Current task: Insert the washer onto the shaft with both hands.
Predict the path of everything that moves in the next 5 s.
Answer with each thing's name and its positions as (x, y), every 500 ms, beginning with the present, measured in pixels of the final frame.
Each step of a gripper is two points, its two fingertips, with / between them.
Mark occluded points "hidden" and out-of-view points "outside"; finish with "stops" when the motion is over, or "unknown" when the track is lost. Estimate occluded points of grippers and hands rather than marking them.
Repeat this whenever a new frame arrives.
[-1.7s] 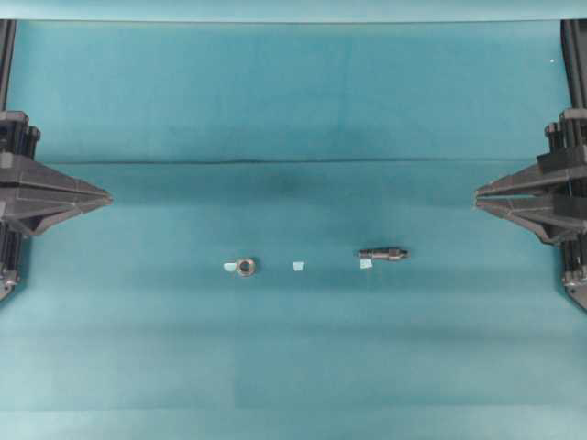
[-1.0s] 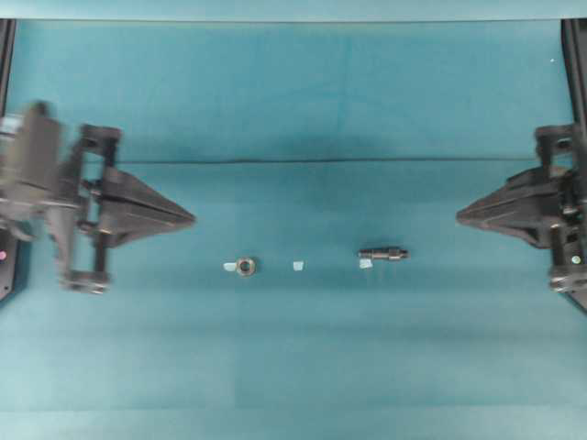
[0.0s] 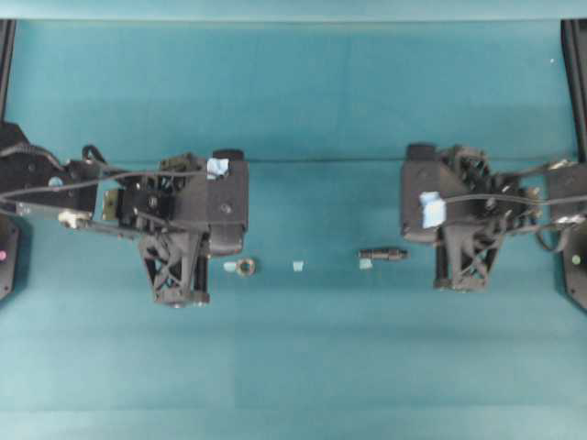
robot's left gripper: (247, 249)/(247, 250) (241, 232)/(243, 276) (246, 236)/(246, 289) (251, 242)/(253, 292) (255, 244)/(257, 293) (255, 243)/(257, 292) (255, 243)/(257, 292) (255, 244)/(257, 291) (258, 257)/(259, 278) (254, 259)/(254, 279) (254, 259)/(254, 280)
robot's right gripper: (407, 233)/(407, 232) (399, 270)/(399, 207) (396, 274)/(395, 214) (393, 277)/(393, 219) (397, 279)/(396, 222) (396, 278)/(396, 222) (394, 280)/(393, 224) (393, 278)/(393, 227) (393, 261)/(393, 245) (393, 253)/(393, 247) (393, 254)/(393, 249)

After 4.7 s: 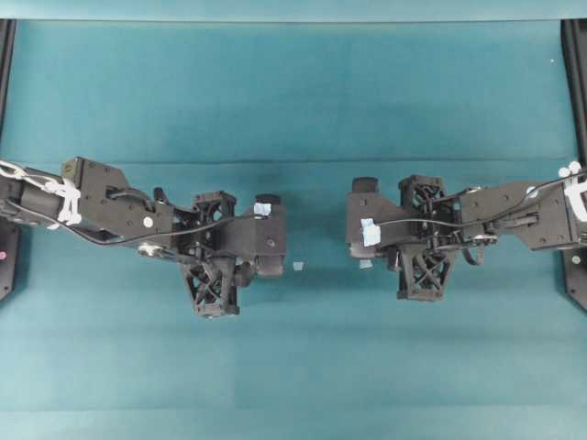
silver metal washer: (242, 262) hidden hidden hidden (270, 258) (280, 254) (284, 254) (291, 257) (302, 267) (315, 271) (326, 273)
dark metal shaft: (381, 251) (380, 252) (379, 253) (378, 252) (376, 252) (372, 256) (371, 259) (368, 267) (364, 273) (358, 276) (350, 277)
robot's left gripper: (253, 259)/(254, 280) (254, 259)/(254, 280) (249, 257)/(249, 278) (259, 251)/(260, 273) (279, 245)/(279, 268) (286, 242)/(286, 266) (289, 241)/(290, 264) (292, 241)/(293, 264) (306, 257)/(306, 280) (320, 258)/(321, 281) (330, 259)/(331, 282)
robot's right gripper: (393, 253)/(393, 247) (392, 255)/(392, 249) (383, 257)/(383, 251) (386, 256)/(386, 250) (383, 259)/(383, 253) (381, 262)/(381, 256) (380, 263)/(380, 257) (376, 275)/(376, 269) (372, 279)/(372, 273) (367, 283)/(367, 277) (362, 284)/(361, 278)

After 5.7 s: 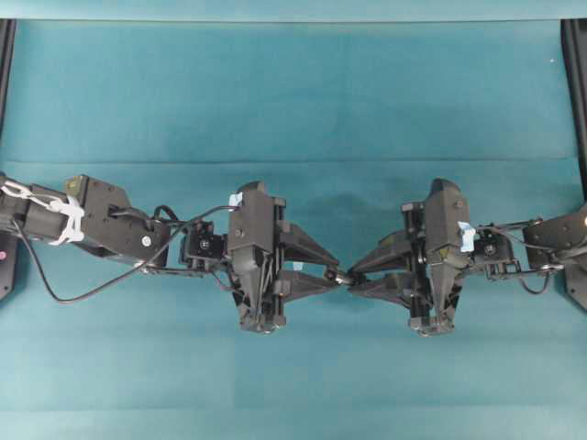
silver metal washer: (335, 274) (340, 276) stops
robot's left gripper: (339, 262)/(339, 285) (345, 263)/(345, 286) (343, 265)/(344, 289) (345, 266)/(345, 289) (354, 266)/(355, 289) (355, 261)/(356, 284) (361, 238)/(365, 285) (336, 233)/(339, 280) (258, 236)/(257, 284) (233, 233)/(231, 281) (230, 234)/(229, 282)

